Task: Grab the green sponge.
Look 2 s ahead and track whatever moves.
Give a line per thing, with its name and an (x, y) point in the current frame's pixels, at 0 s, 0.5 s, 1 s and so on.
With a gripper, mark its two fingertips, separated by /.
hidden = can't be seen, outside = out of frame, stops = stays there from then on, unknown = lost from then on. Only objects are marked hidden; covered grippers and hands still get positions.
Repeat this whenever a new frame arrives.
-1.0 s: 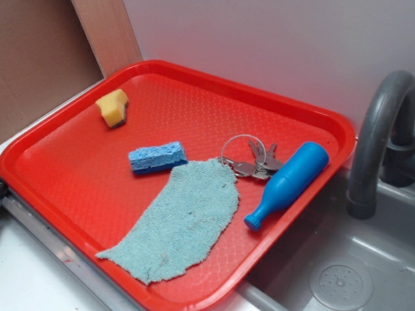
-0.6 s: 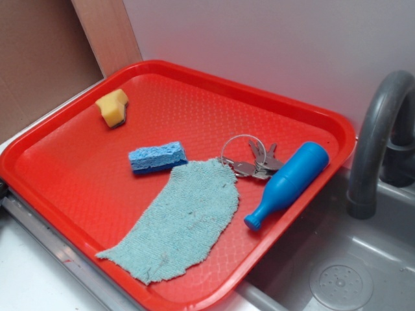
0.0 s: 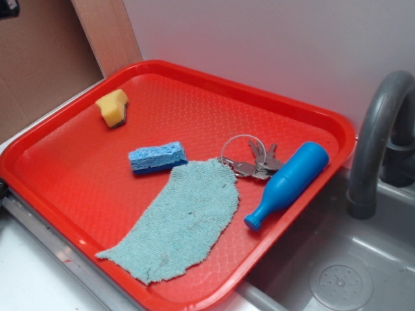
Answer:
yellow sponge with dark green pad: (113, 108) (113, 108) (113, 108) (103, 93) (93, 78)
robot's right gripper: outside (1, 51)/(52, 36) (65, 91)/(106, 73) (93, 119)/(132, 104) (94, 102)/(119, 95)

